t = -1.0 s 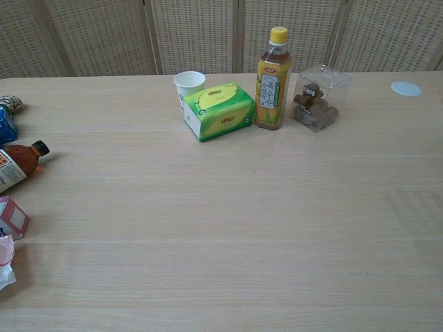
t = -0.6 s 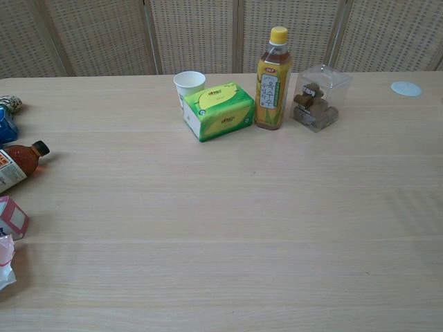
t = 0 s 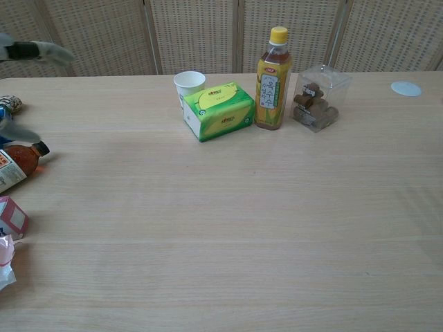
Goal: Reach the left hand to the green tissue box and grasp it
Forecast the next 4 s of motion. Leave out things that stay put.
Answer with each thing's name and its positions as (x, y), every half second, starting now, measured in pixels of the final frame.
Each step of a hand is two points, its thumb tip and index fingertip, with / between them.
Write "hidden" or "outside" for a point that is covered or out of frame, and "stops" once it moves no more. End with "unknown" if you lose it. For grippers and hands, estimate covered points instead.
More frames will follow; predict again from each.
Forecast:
green tissue box: (219, 111) (219, 111) (219, 111) (224, 118) (228, 133) (228, 133) (228, 133) (224, 133) (209, 119)
five-fingered robot hand: (39, 139)/(73, 58) (142, 139)/(168, 75) (191, 145)/(210, 92) (194, 173)/(221, 120) (167, 201)/(212, 140) (186, 154)/(217, 89) (222, 143)/(245, 84) (231, 153)/(245, 109) (222, 129)/(228, 89)

